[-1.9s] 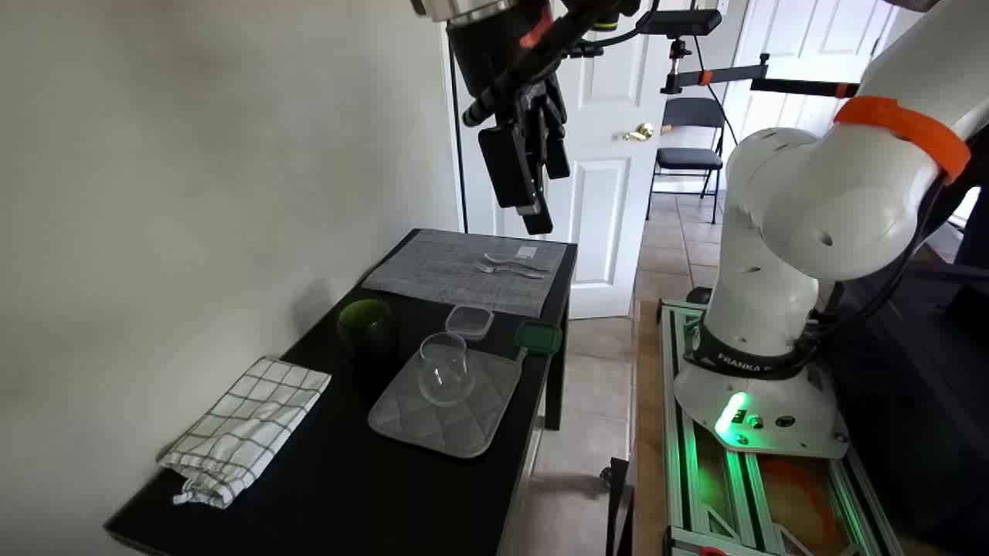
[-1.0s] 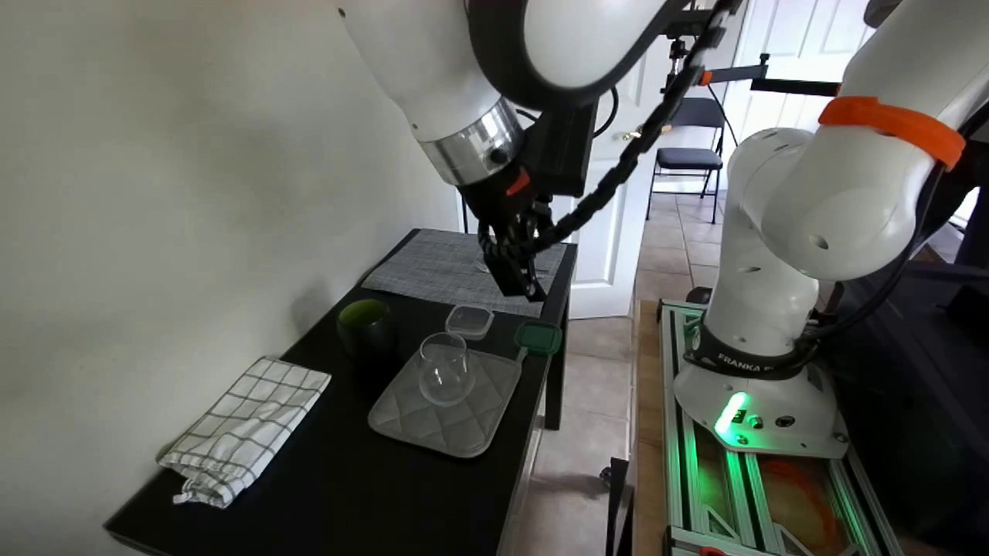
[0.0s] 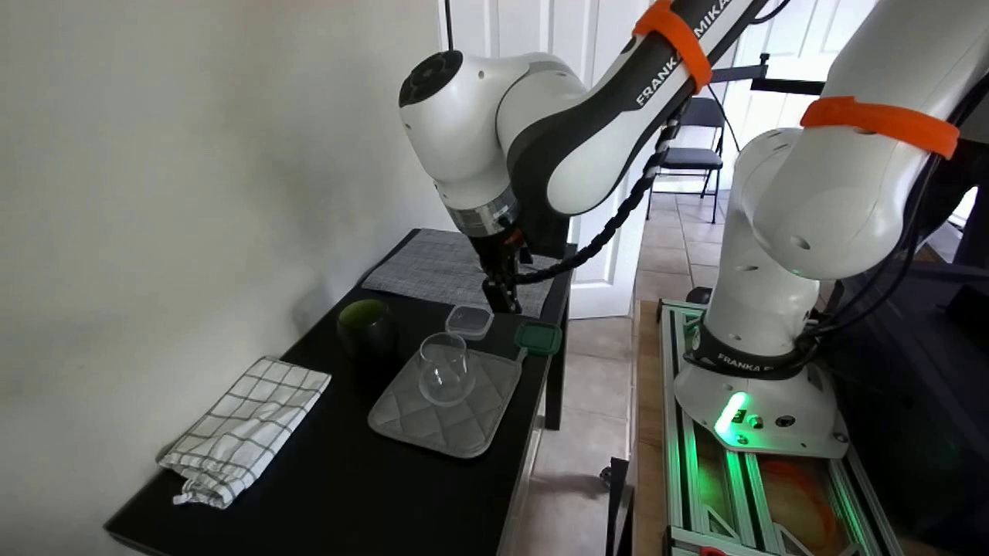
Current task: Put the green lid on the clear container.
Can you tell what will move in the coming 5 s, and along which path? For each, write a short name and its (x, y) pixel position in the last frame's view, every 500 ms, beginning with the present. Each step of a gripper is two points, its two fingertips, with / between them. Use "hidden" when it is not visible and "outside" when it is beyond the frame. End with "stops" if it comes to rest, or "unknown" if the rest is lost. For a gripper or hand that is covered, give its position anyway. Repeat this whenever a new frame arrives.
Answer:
gripper: (525, 263)/(515, 309) (524, 263)/(514, 309) (546, 278)/(535, 322) (537, 300)/(525, 340) (516, 314)/(505, 351) (534, 314)/(525, 350) (541, 311)/(530, 346) (539, 317)/(527, 350) (541, 320)/(529, 353) (540, 321)/(529, 348) (535, 331)/(532, 339)

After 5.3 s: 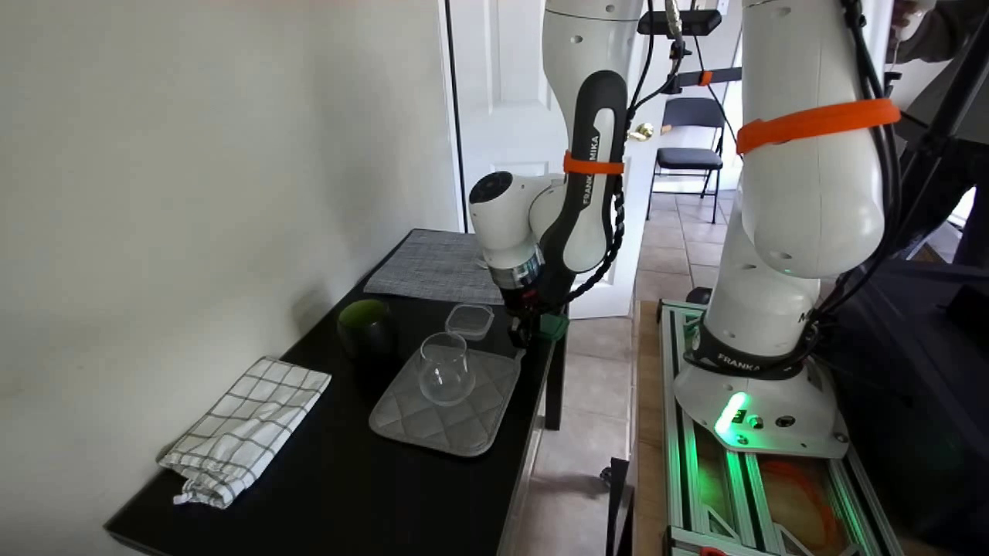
gripper: (534, 334)/(534, 336) (531, 335)/(531, 335) (515, 328)/(515, 328) (532, 320)/(526, 341) (537, 292)/(528, 327) (542, 287)/(534, 317) (539, 301)/(533, 328) (537, 309)/(529, 333) (537, 310)/(530, 330) (533, 317)/(531, 323) (538, 322)/(537, 324)

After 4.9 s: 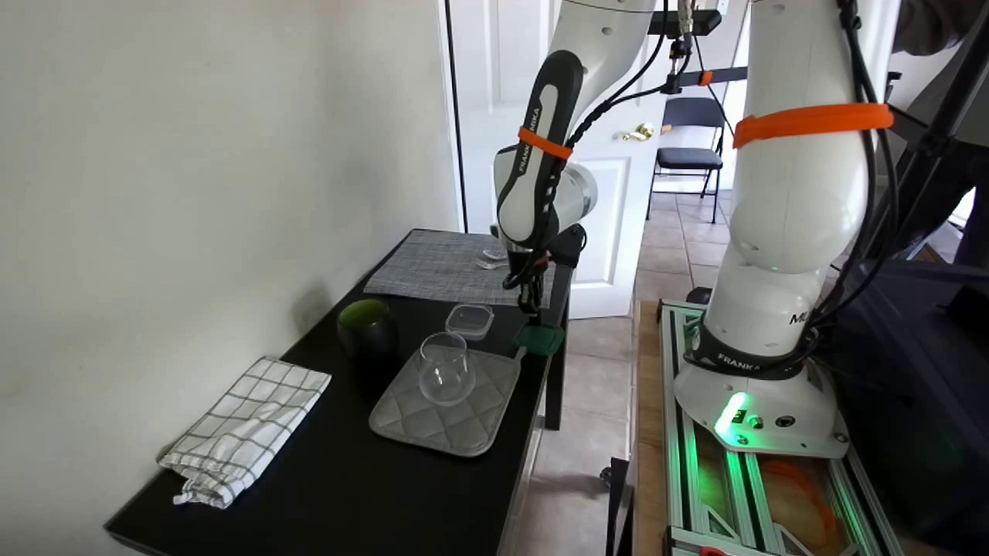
green lid: (539, 338) (549, 336) (544, 332) (528, 317) (505, 287) (498, 296) (487, 299) (476, 300) (468, 305) (465, 314) (462, 314)
gripper: (535, 322)/(535, 323) (544, 320)/(544, 321) (541, 317)/(541, 319) (527, 303)/(527, 305) (503, 272)/(503, 274) (494, 278)/(494, 280) (486, 281)/(485, 283) (474, 279)/(474, 280) (467, 290)/(467, 292) (463, 296)/(463, 298) (461, 298)/(461, 299)

